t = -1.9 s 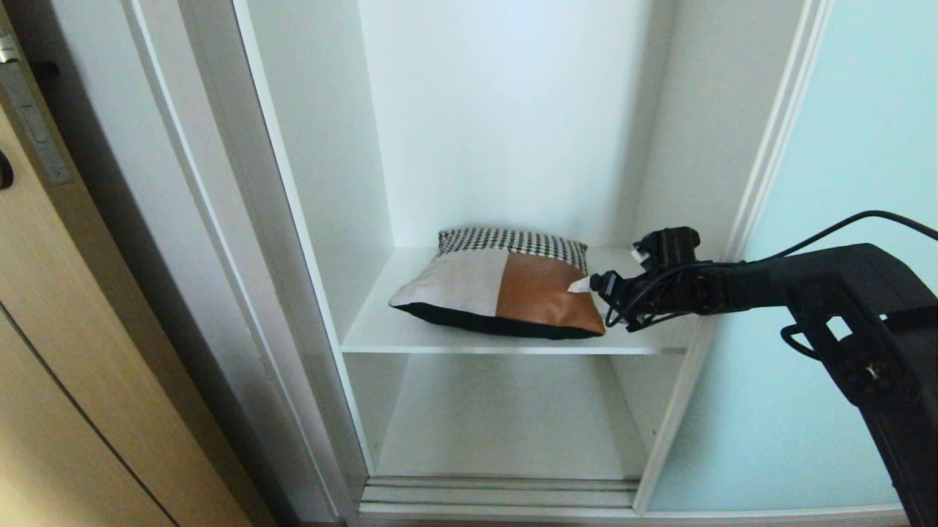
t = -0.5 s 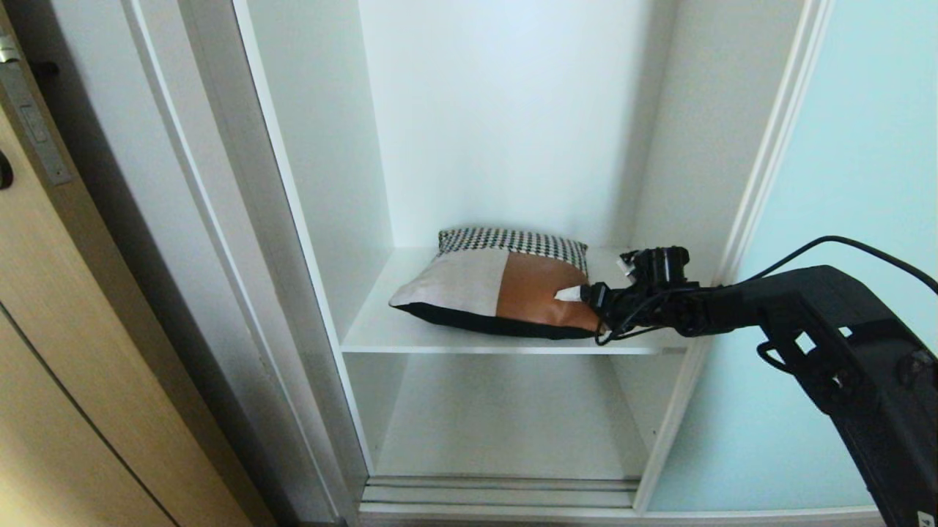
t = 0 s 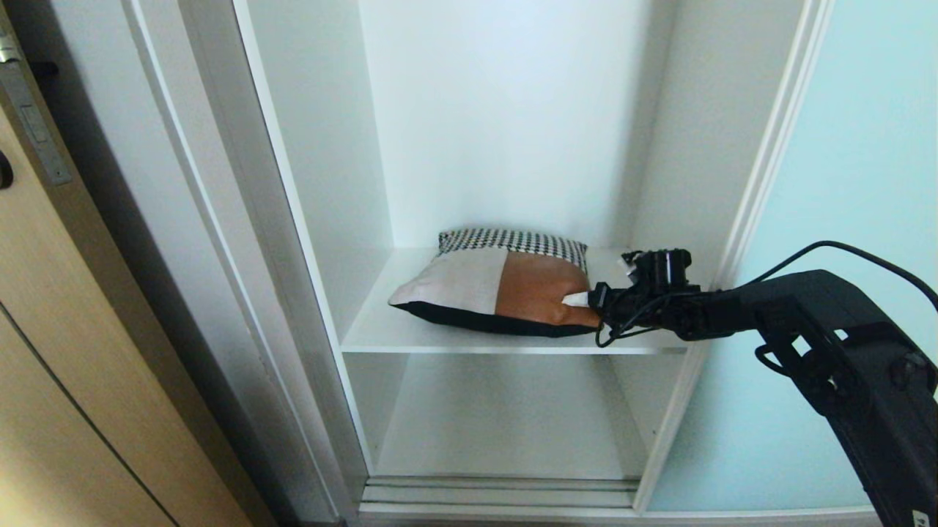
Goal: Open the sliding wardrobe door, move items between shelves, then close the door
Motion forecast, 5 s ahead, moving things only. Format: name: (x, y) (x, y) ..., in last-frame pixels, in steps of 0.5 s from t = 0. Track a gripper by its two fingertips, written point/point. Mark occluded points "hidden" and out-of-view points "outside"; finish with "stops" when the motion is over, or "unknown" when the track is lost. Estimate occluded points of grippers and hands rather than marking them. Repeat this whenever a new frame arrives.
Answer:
patchwork cushion: (504, 284) (506, 285) (515, 295) (530, 309) (541, 317) (546, 321) stops
robot's left gripper: outside outside outside outside outside outside (117, 466)/(118, 467) (284, 398)/(285, 398) (366, 372)/(367, 372) (377, 367)/(399, 350) (391, 361)/(420, 337)
robot's right gripper: (564, 294)/(576, 306) (571, 299)/(572, 301) (584, 306)/(587, 308) (608, 331)/(611, 333) (628, 335)/(631, 338) stops

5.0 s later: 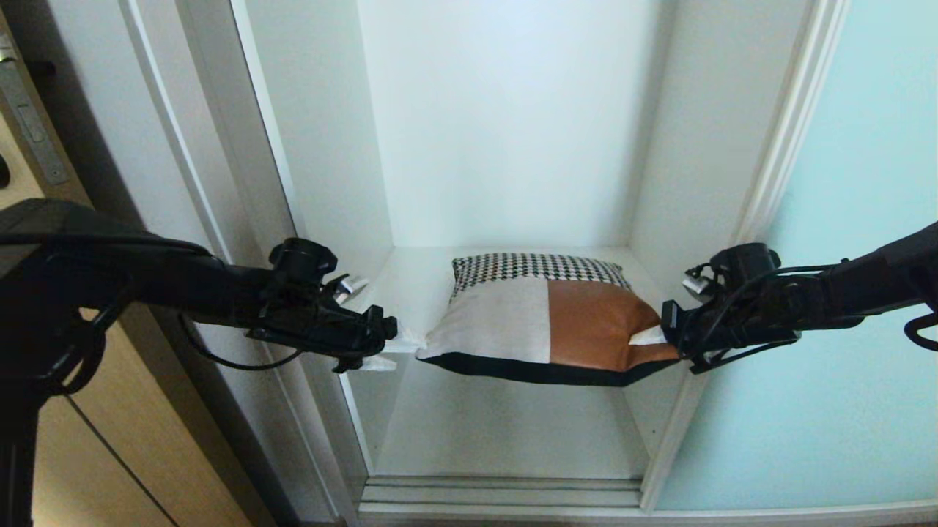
patchwork cushion: (548, 321) (548, 321) (548, 321) (548, 321) (550, 319) (557, 326) (564, 337) (577, 355) (591, 385) (589, 428) (582, 456)
robot's left gripper: (391, 361)/(420, 337) (417, 351)/(446, 327) (435, 349)/(465, 325) (440, 342)/(458, 329) (448, 330)/(450, 328) (463, 324)/(465, 322) (459, 326)/(461, 324) (455, 338)/(458, 336) (464, 360)/(467, 359) (456, 380)/(459, 379) (455, 391)/(459, 389)
robot's right gripper: (633, 335)/(636, 338) (631, 335)/(634, 338) (630, 338)/(633, 341) (630, 339)/(633, 342) (631, 337)/(634, 340) (635, 328)/(638, 331) (648, 327)/(651, 330) (668, 333)/(670, 336) (681, 357)/(684, 361) (680, 396)/(682, 398) (682, 418)/(685, 420)

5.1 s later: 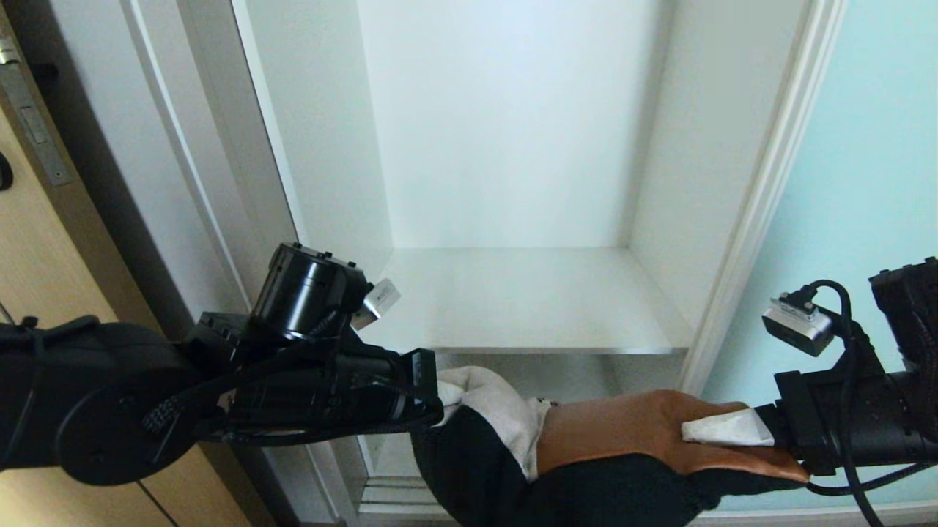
patchwork cushion: (580, 460) (579, 461) (578, 461) (575, 459) (577, 457) (572, 452) (561, 440) (553, 426) (549, 413) (545, 392) (540, 365)
robot's left gripper: (455, 391)/(458, 390) (460, 399)/(463, 399) (463, 397)/(467, 396) (458, 386)/(461, 385) (462, 385)/(466, 384) (461, 387)/(465, 386) (467, 374)/(470, 373) (468, 370)/(471, 369) (473, 364)/(476, 362) (473, 362)/(476, 361) (469, 342)/(472, 341)
robot's right gripper: (682, 418)/(685, 421) (677, 416)/(680, 418) (675, 417)/(678, 419) (675, 417)/(677, 420) (672, 419)/(675, 421) (668, 418)/(671, 420) (647, 398)/(650, 400) (633, 387)/(636, 390) (624, 377)/(627, 379) (618, 363)/(621, 366) (611, 333)/(614, 335)

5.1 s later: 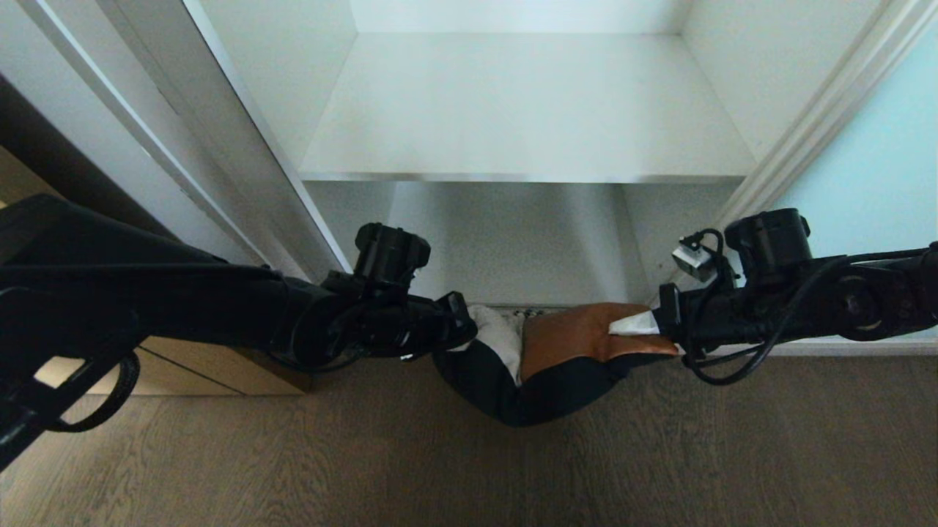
patchwork cushion: (539, 357) (533, 314) (533, 304) (533, 307) (536, 298) (536, 293) (535, 290) (539, 302) (536, 331) (536, 332) (524, 316)
robot's left gripper: (470, 330)/(473, 329) (465, 289)/(468, 287) (465, 294)/(468, 293) (465, 297)/(468, 295) (466, 292)/(469, 291) (470, 289)/(472, 287) (463, 305)/(466, 304) (460, 338)/(462, 336) (459, 341)/(461, 340) (456, 343)/(459, 342) (447, 340)/(450, 339)
robot's right gripper: (610, 322)/(612, 325) (607, 266)/(609, 269) (604, 258)/(606, 261) (604, 257)/(606, 259) (609, 251)/(611, 253) (597, 254)/(599, 257) (589, 276)/(591, 278) (593, 319)/(595, 321) (596, 366)/(599, 368) (592, 362)/(594, 363) (588, 337)/(591, 339)

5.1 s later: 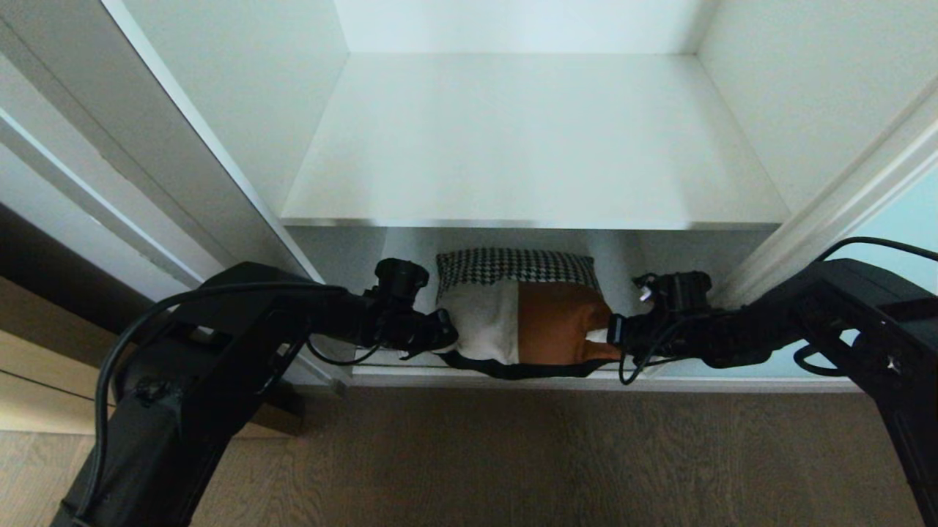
patchwork cushion: (522, 313) (509, 302) stops
robot's left gripper: (446, 338)/(448, 337) (424, 331)/(426, 330) (415, 337)/(417, 336) (415, 319)/(418, 319) (412, 331)/(414, 331) (404, 331)/(424, 330) (400, 336)/(434, 333) (437, 341)/(437, 341) (439, 346)/(439, 346) (437, 352)/(438, 352) (433, 360)/(434, 360)
robot's right gripper: (587, 333)/(590, 334) (584, 324)/(587, 325) (583, 342)/(586, 343) (577, 352)/(581, 353) (579, 347)/(582, 347) (578, 341)/(582, 341) (577, 341)/(581, 341) (577, 340)/(581, 340) (567, 340)/(586, 341) (560, 336)/(593, 338) (564, 323)/(603, 327)

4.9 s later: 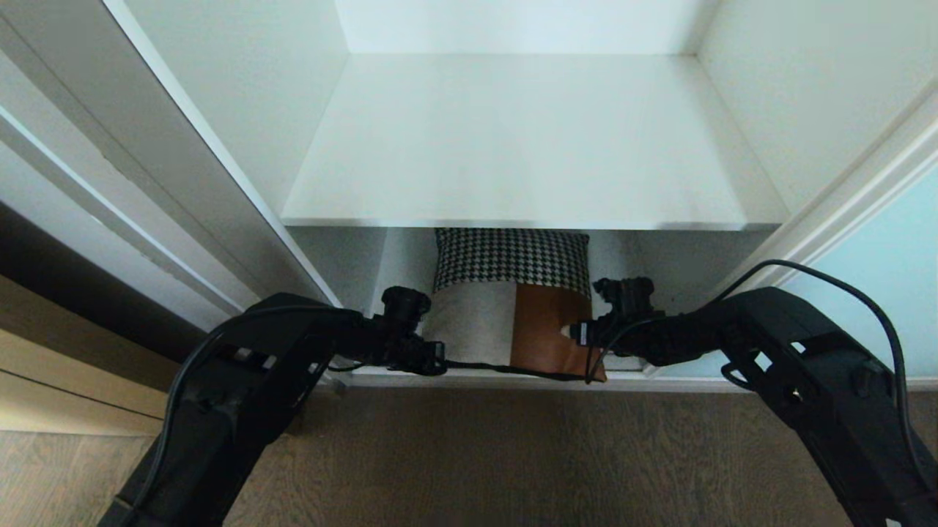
robot's left gripper: (433, 359)/(434, 359) (433, 360)/(434, 360) (432, 347)/(433, 347) (432, 350)/(432, 350) (436, 357)/(436, 357) (439, 351)/(439, 351) (438, 362)/(439, 362) (441, 365)/(441, 365) (439, 359)/(440, 359) (448, 345)/(449, 346) (451, 344)/(451, 344)
robot's right gripper: (563, 326)/(600, 330) (568, 316)/(609, 320) (543, 342)/(585, 341) (536, 362)/(578, 359) (539, 366)/(581, 362) (544, 366)/(586, 360) (551, 373)/(593, 363) (551, 368)/(594, 360) (551, 368)/(594, 360) (556, 358)/(600, 354) (558, 351)/(603, 348)

